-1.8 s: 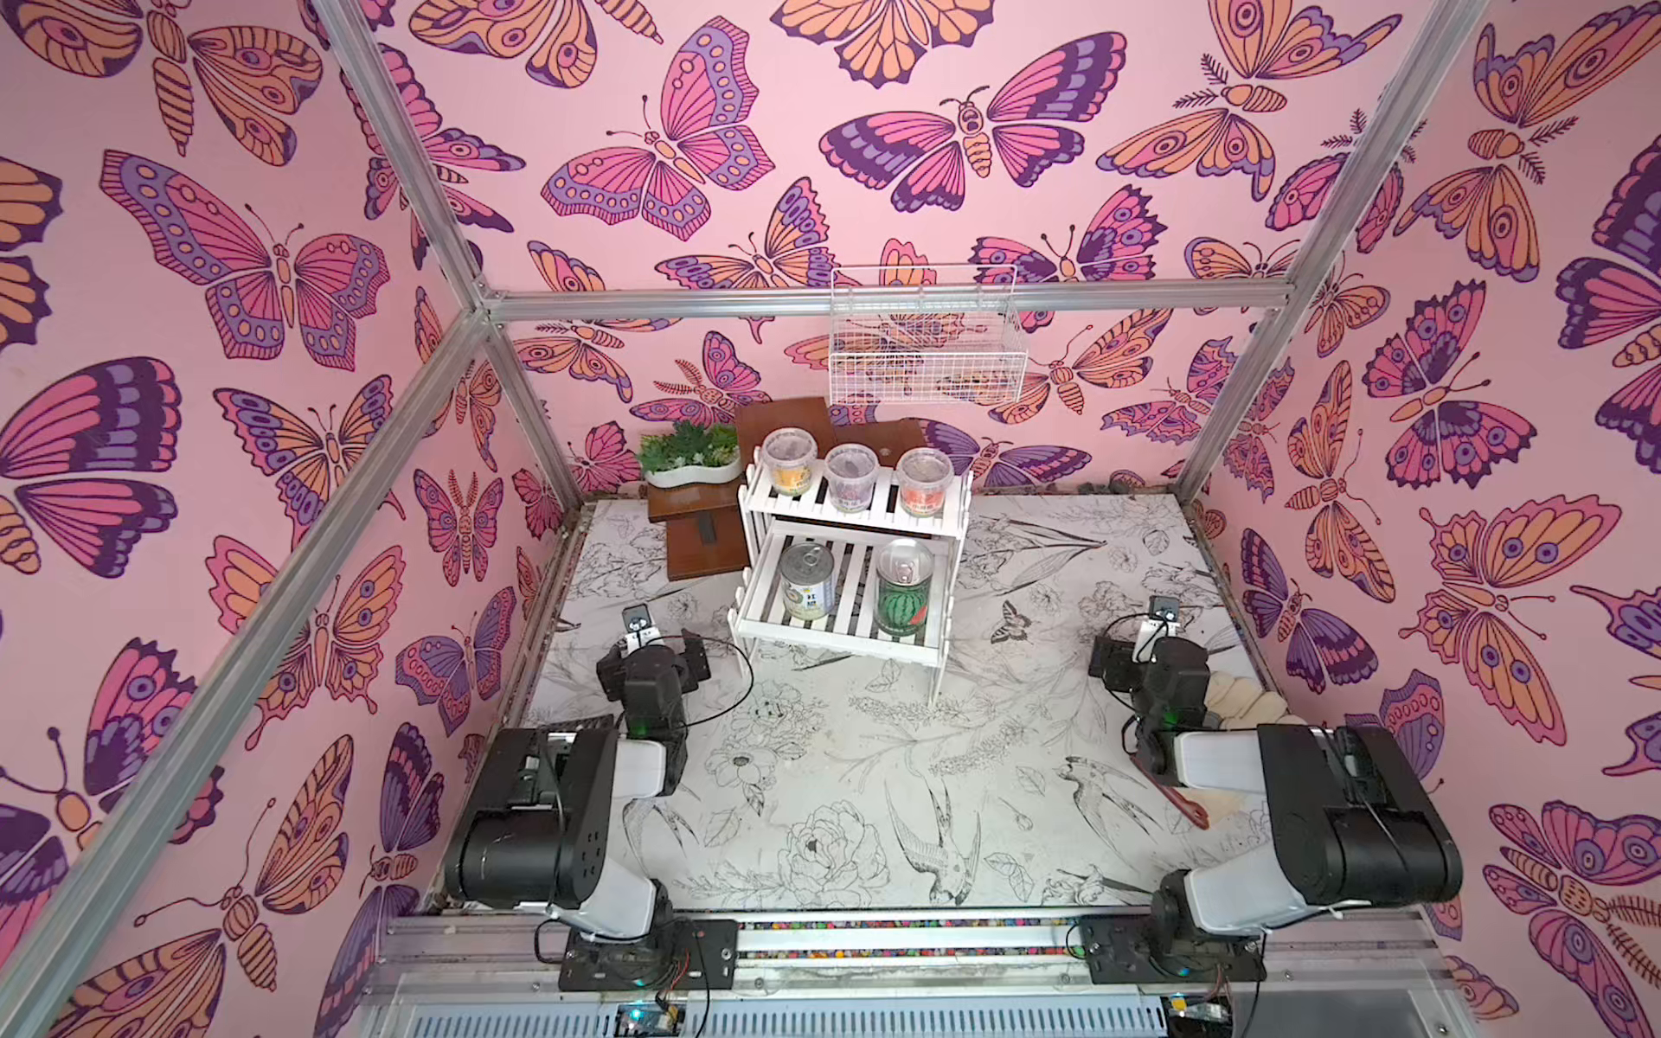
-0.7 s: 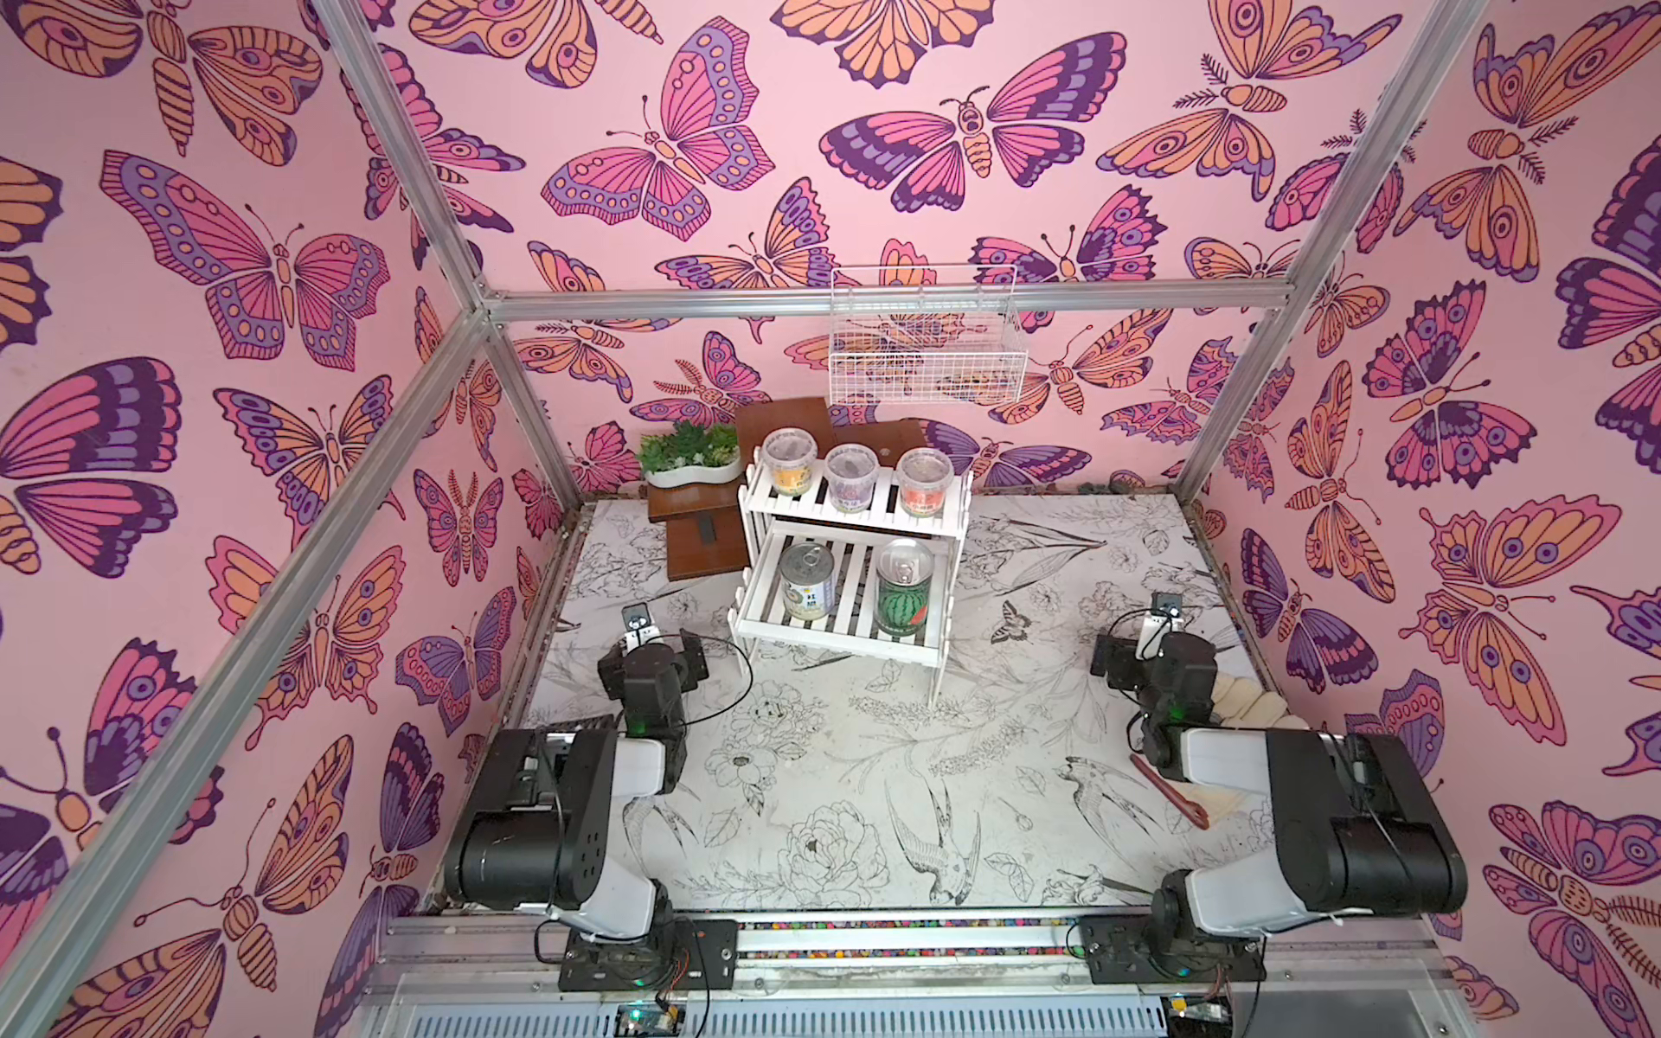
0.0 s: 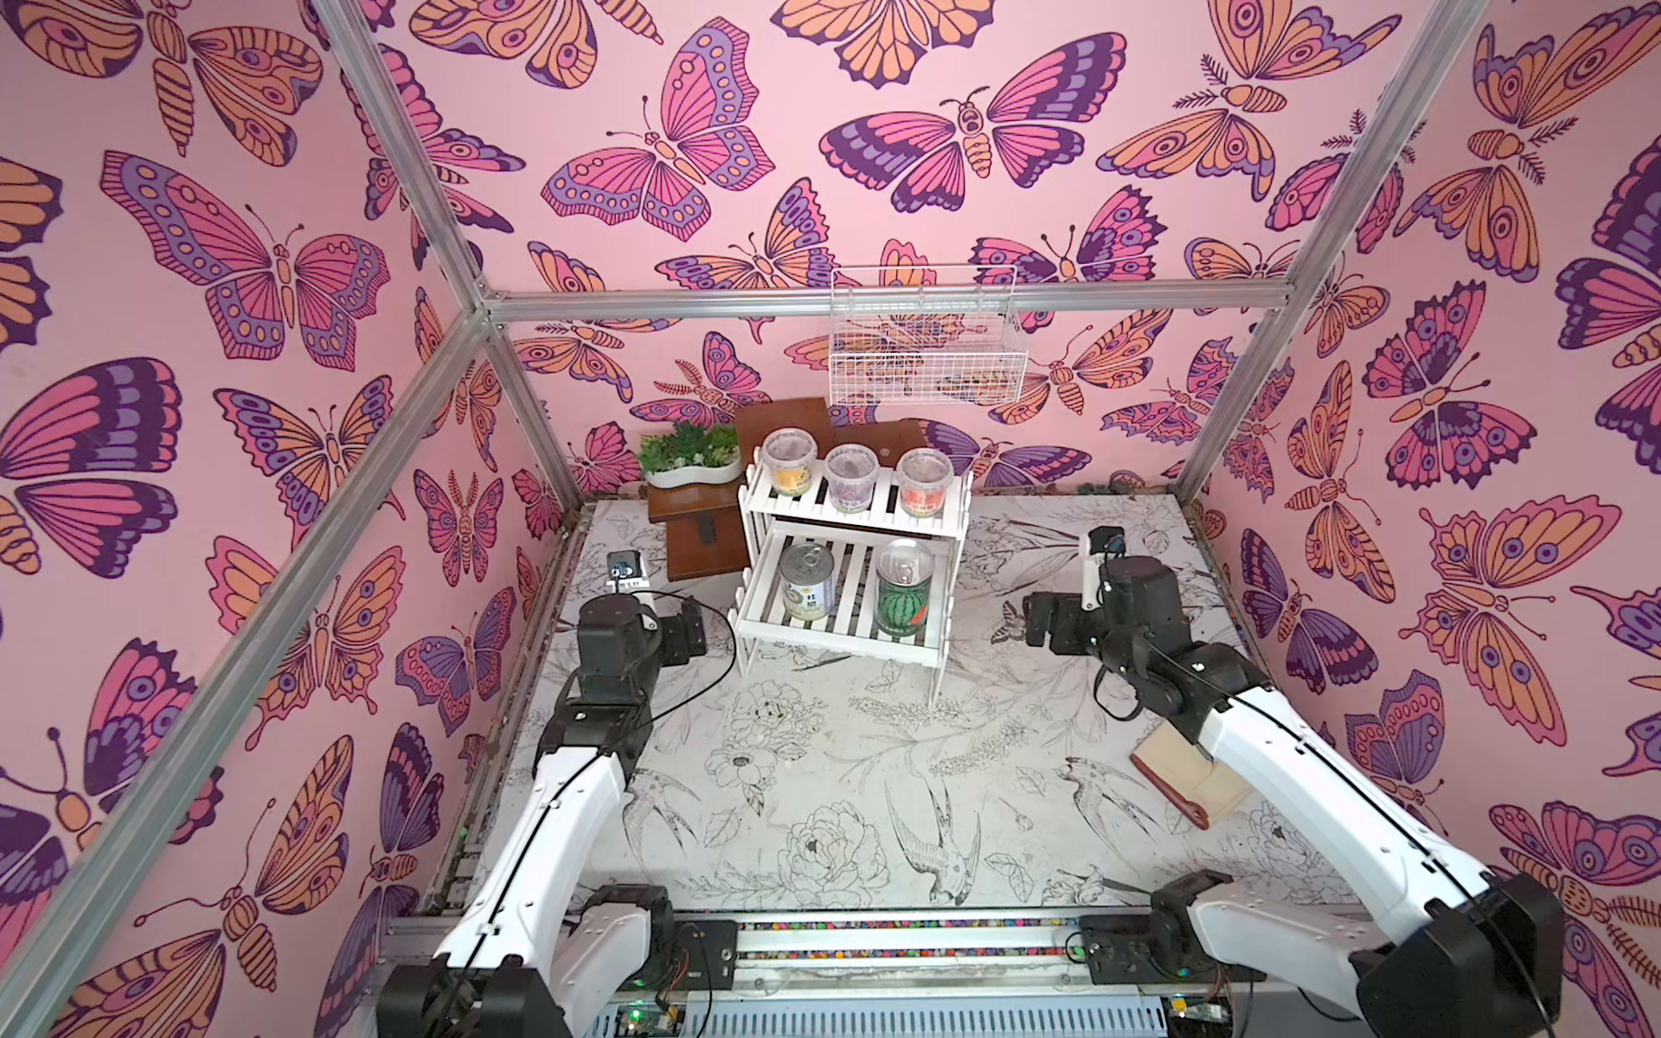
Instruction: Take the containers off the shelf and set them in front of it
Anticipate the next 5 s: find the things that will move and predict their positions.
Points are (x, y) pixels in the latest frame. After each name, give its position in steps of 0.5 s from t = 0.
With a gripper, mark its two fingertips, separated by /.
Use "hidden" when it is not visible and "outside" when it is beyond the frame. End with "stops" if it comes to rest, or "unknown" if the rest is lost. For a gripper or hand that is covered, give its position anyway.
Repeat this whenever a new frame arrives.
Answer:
white slatted shelf: (851, 566) (851, 566) (851, 566) (853, 567) (860, 570) (876, 569) stops
jar with green label: (903, 589) (903, 589) (903, 589) (905, 589) (914, 588) (935, 583) stops
jar with white label: (807, 579) (807, 579) (807, 579) (809, 580) (816, 585) (835, 591) stops
robot's left gripper: (622, 607)/(692, 600) (666, 609)/(729, 608) (675, 606)/(735, 606) (695, 600)/(755, 602) (723, 612)/(772, 616) (757, 623)/(790, 627) (759, 624)/(805, 629) (738, 603)/(803, 609) (730, 599)/(795, 603) stops
robot's right gripper: (1025, 602)/(1093, 605) (956, 645)/(1018, 652) (931, 641)/(989, 647) (939, 639)/(990, 643) (952, 635)/(1001, 638) (984, 624)/(1033, 628) (985, 623)/(1045, 624) (988, 601)/(1057, 591) (957, 534)/(1021, 507) (931, 505)/(994, 477) (921, 482)/(981, 456)

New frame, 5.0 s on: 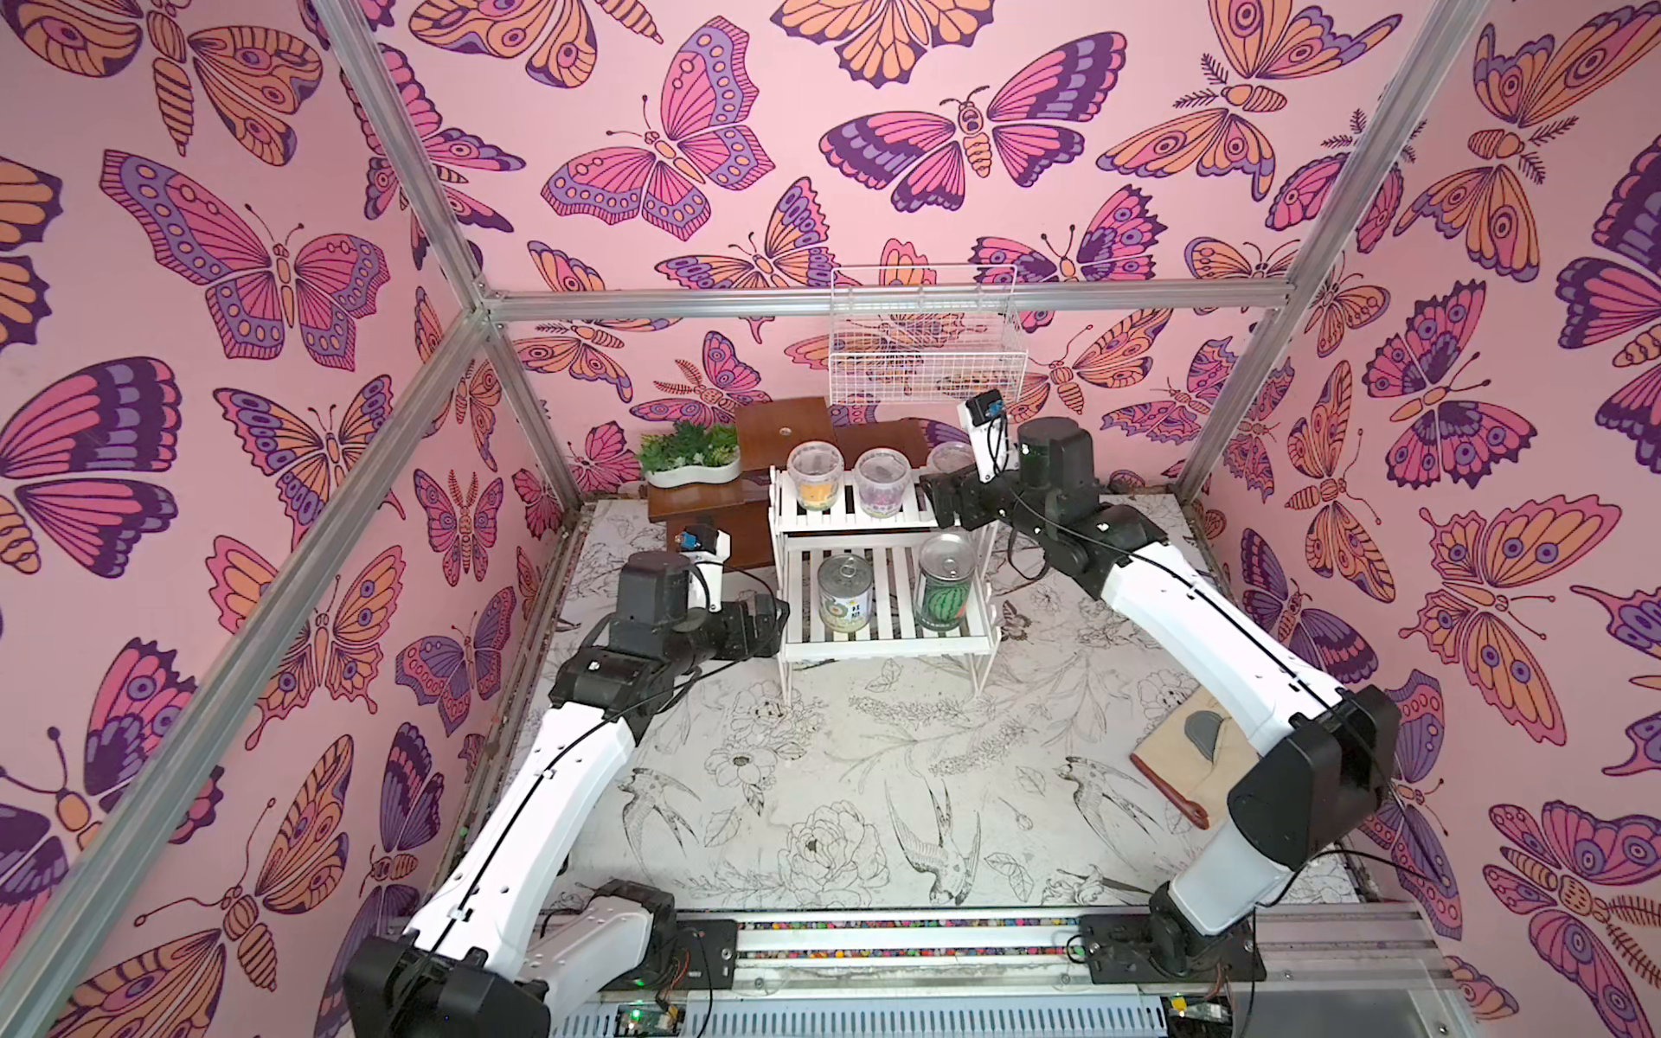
clear cup with red contents: (955, 475) (958, 470) (963, 470) (1003, 520) (982, 680) (968, 729) (958, 727) stops
robot's right gripper: (921, 480)/(981, 455) (939, 467)/(974, 455) (938, 469)/(978, 455) (979, 517)/(1022, 495) (953, 692)/(990, 661) (947, 736)/(984, 710) (933, 737)/(970, 714) (929, 728)/(967, 708) (924, 727)/(972, 702) (912, 697)/(970, 664) (902, 622)/(963, 578)

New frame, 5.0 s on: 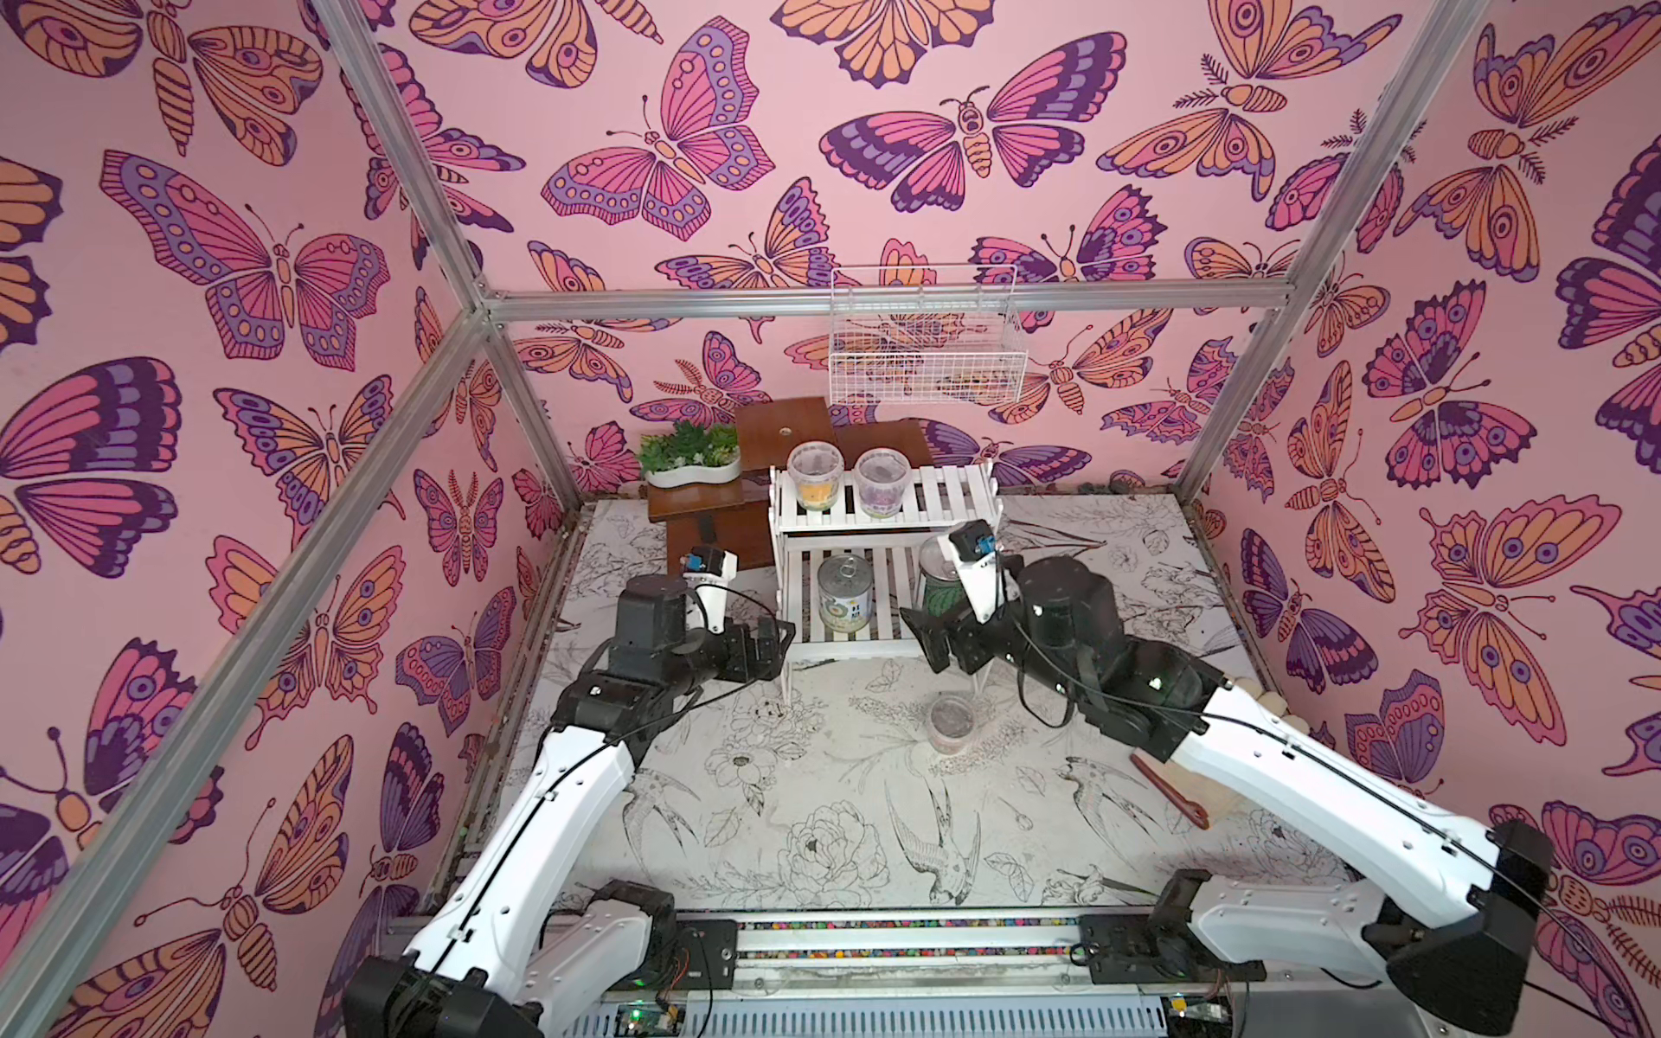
clear cup with purple contents: (882, 480) (882, 480) (882, 480) (882, 480) (887, 478) (915, 518) (916, 628) (903, 698) (886, 715) (873, 719) (868, 719)
robot's right gripper: (902, 613)/(964, 568) (898, 525)/(953, 486) (862, 509)/(913, 472) (857, 490)/(902, 461) (862, 484)/(895, 463) (893, 517)/(927, 490) (893, 656)/(922, 621) (879, 717)/(907, 683) (864, 741)/(893, 710) (850, 734)/(880, 706) (848, 730)/(884, 700)

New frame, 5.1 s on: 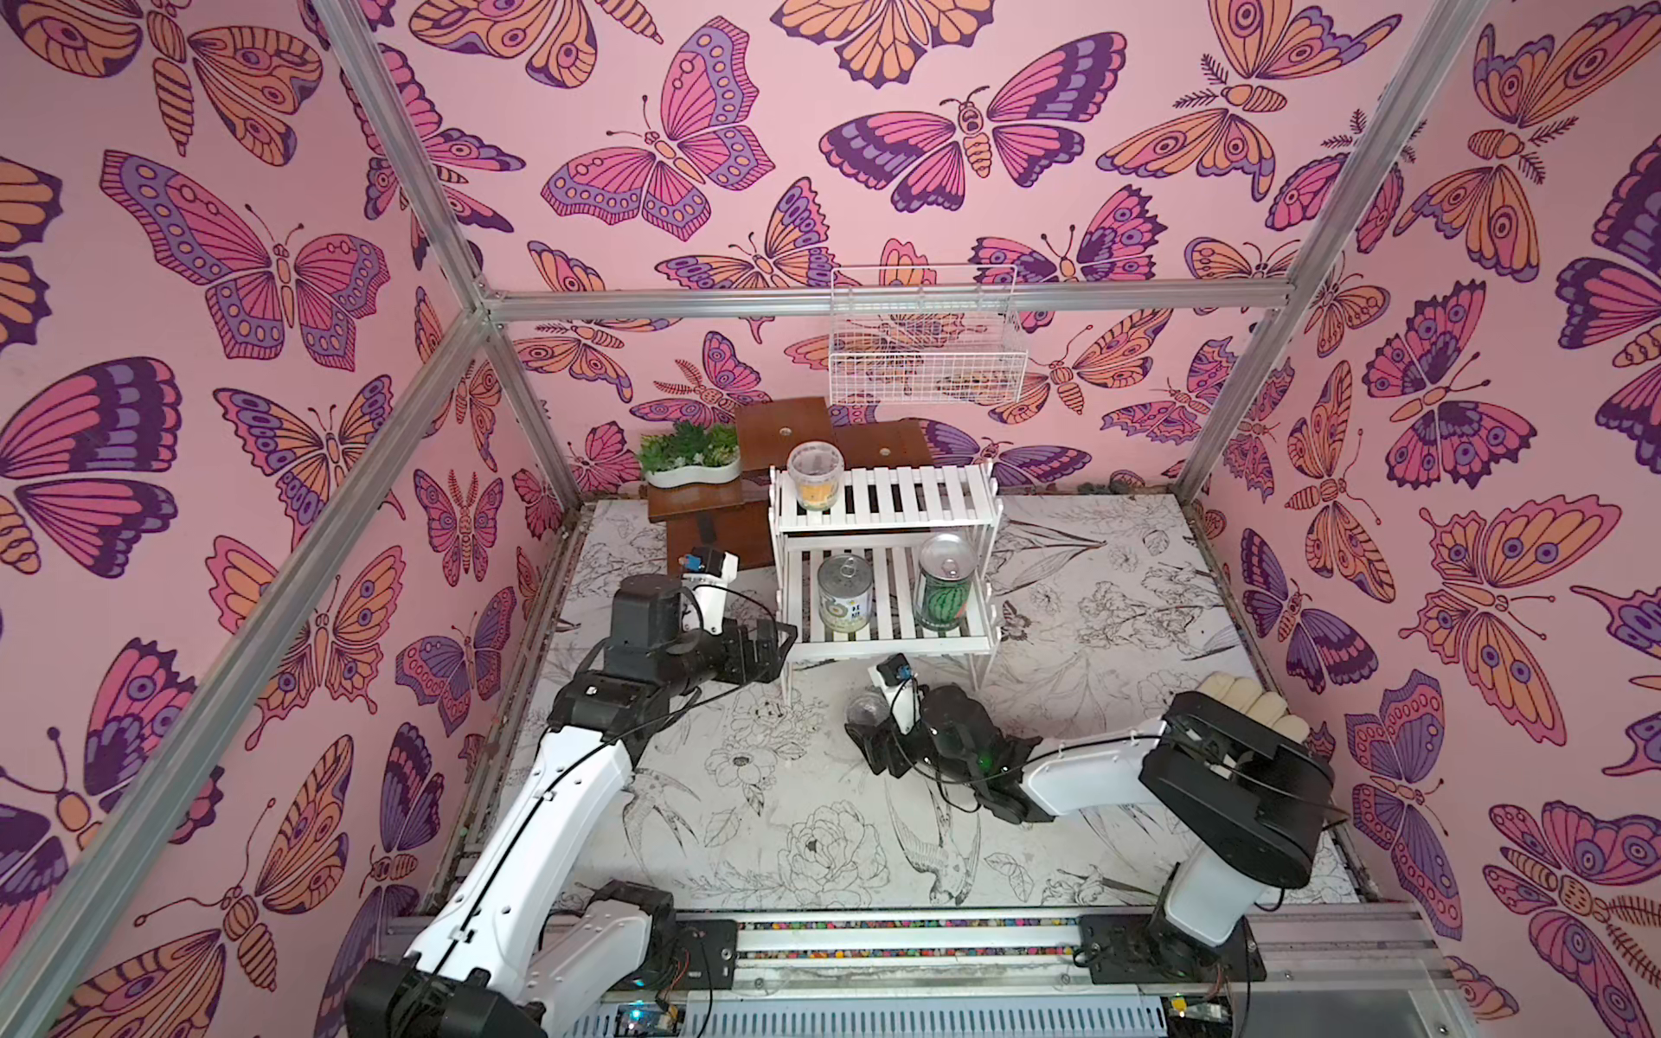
clear cup with yellow contents: (815, 475) (815, 475) (815, 475) (815, 475) (815, 475) (817, 475) (820, 475) (820, 470) (799, 503) (791, 588) (814, 661)
robot's left gripper: (737, 626)/(795, 632) (736, 624)/(795, 631) (743, 569)/(803, 584) (766, 512)/(822, 535) (777, 478)/(831, 504) (795, 471)/(847, 497) (809, 467)/(846, 486) (809, 465)/(842, 482) (790, 499)/(823, 517) (775, 579)/(811, 600) (804, 660)/(838, 680)
robot's right gripper: (847, 729)/(884, 698) (844, 729)/(888, 694) (848, 717)/(894, 674) (905, 704)/(956, 660) (954, 669)/(1007, 637) (966, 659)/(1018, 634) (970, 657)/(1020, 634) (976, 653)/(1026, 631) (981, 651)/(1032, 629) (983, 654)/(1032, 631) (984, 664)/(1030, 639)

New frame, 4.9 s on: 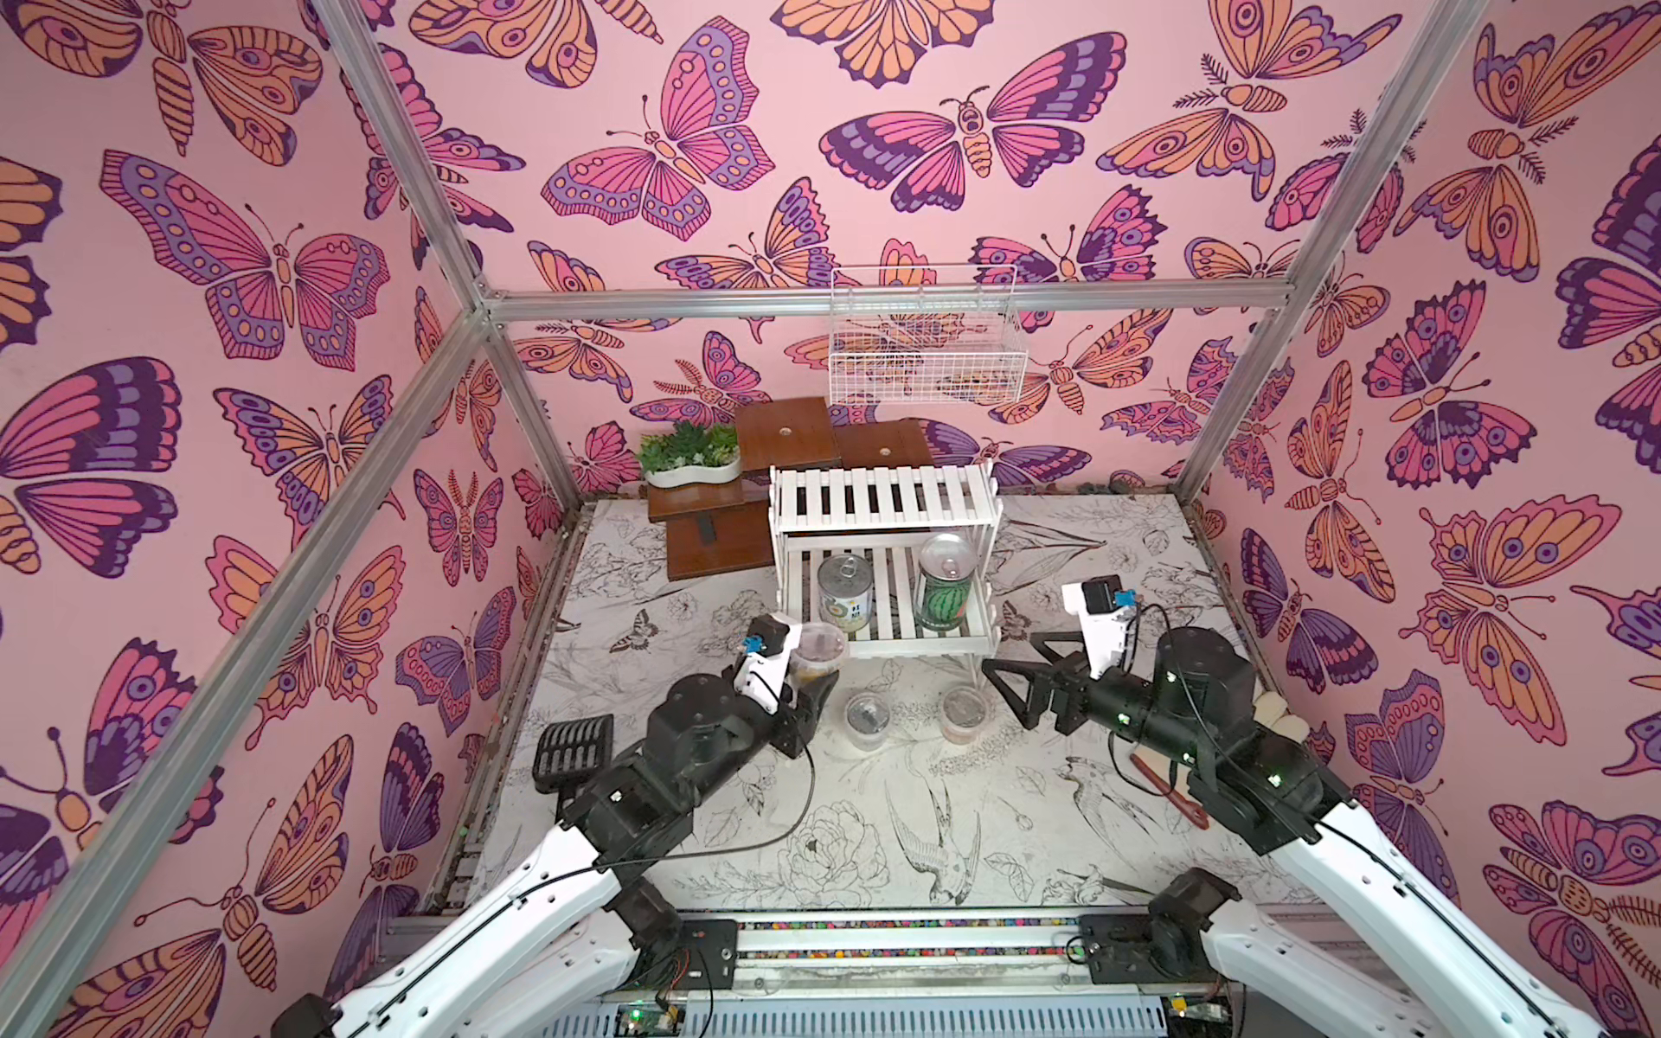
clear cup with yellow contents: (815, 657) (805, 693) (794, 710) (787, 718) stops
robot's left gripper: (800, 652)/(834, 672) (789, 686)/(823, 702) (776, 706)/(811, 720) (768, 718)/(805, 731) (761, 715)/(797, 723) (762, 726)/(798, 733) (761, 722)/(809, 731) (750, 706)/(812, 717) (743, 691)/(810, 705) (746, 659)/(815, 673) (732, 624)/(802, 636)
robot's right gripper: (984, 664)/(1030, 639) (987, 666)/(1032, 640) (985, 668)/(1031, 643) (977, 663)/(1024, 639) (972, 658)/(1019, 634) (968, 652)/(1014, 629) (968, 651)/(1015, 628) (964, 650)/(1010, 628) (954, 645)/(1001, 626) (967, 628)/(1015, 612) (959, 606)/(1009, 589)

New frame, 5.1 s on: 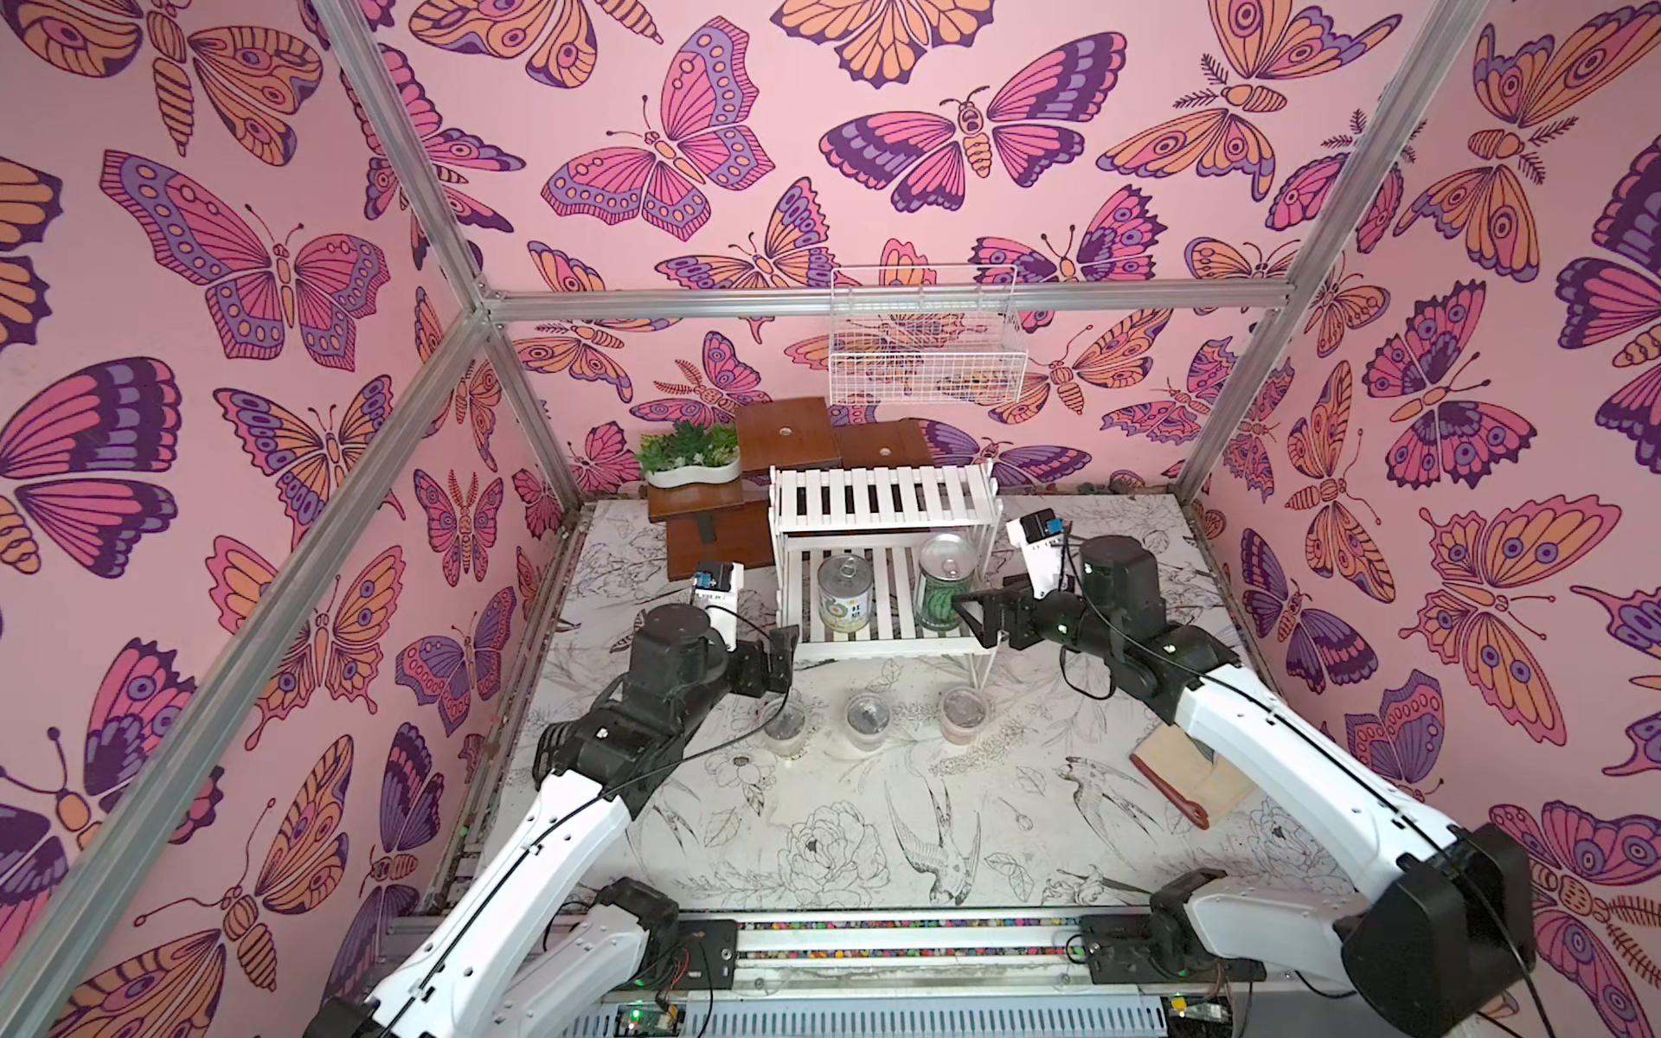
jar with green label: (945, 581) (945, 581) (939, 581) (934, 584) (950, 618) (971, 703) (971, 756) stops
robot's left gripper: (728, 620)/(797, 630) (728, 623)/(790, 631) (730, 624)/(791, 632) (730, 624)/(791, 632) (731, 626)/(793, 633) (735, 627)/(796, 635) (736, 627)/(798, 636) (736, 627)/(798, 636) (737, 627)/(798, 636) (751, 632)/(812, 645) (779, 631)/(839, 653)
robot's right gripper: (953, 601)/(1004, 583) (926, 596)/(977, 571) (910, 582)/(958, 558) (910, 583)/(950, 561) (925, 619)/(967, 590) (947, 710)/(988, 673) (947, 763)/(987, 727) (945, 765)/(987, 734) (945, 764)/(988, 735) (942, 765)/(999, 728) (964, 750)/(1023, 713)

